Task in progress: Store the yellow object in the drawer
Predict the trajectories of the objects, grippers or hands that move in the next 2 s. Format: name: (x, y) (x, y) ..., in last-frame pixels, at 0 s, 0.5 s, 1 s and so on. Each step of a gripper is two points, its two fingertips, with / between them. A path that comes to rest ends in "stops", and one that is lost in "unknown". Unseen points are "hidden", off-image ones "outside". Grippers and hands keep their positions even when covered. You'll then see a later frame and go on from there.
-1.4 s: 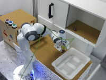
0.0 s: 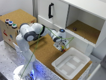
small yellow die: (63, 48) (63, 47) (62, 43) (57, 36) hidden
gripper: (65, 48)/(62, 45) (65, 47)/(63, 46) (63, 43)/(62, 42) (58, 36)/(56, 35) (49, 27)/(47, 27)

